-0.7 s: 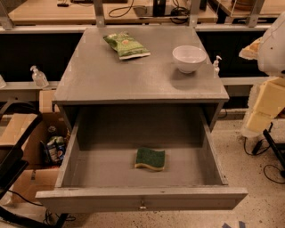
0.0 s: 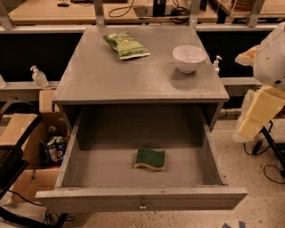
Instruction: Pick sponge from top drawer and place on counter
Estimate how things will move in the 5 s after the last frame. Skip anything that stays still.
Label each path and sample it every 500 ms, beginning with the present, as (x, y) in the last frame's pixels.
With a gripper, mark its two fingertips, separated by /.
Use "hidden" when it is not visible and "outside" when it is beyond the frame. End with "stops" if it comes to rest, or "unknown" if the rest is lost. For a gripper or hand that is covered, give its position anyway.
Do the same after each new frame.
green and yellow sponge: (150, 159) (150, 159) (150, 159) (150, 159) (150, 159) (150, 159) (150, 159) (150, 159) (149, 161) (150, 159) (155, 136)
robot gripper: (236, 60)/(237, 138) (224, 77)/(219, 156) (211, 95)/(200, 174) (205, 99)/(195, 175) (189, 110)/(180, 175) (178, 120)/(168, 175) (168, 126)/(159, 176) (160, 136)/(153, 177) (154, 147)/(149, 175) (152, 148)/(149, 169) (156, 125)/(155, 146)

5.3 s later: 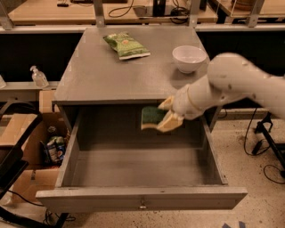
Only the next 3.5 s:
green and yellow sponge: (158, 119) (159, 96) (153, 76) (143, 58) (130, 57) (116, 65) (112, 66) (113, 65)
robot gripper: (159, 107)/(159, 129) (159, 84)/(162, 103) (153, 66)/(156, 83) (145, 50)/(146, 66) (132, 50)/(131, 65) (118, 59)/(115, 72) (114, 61)/(110, 74) (115, 61)/(110, 73)

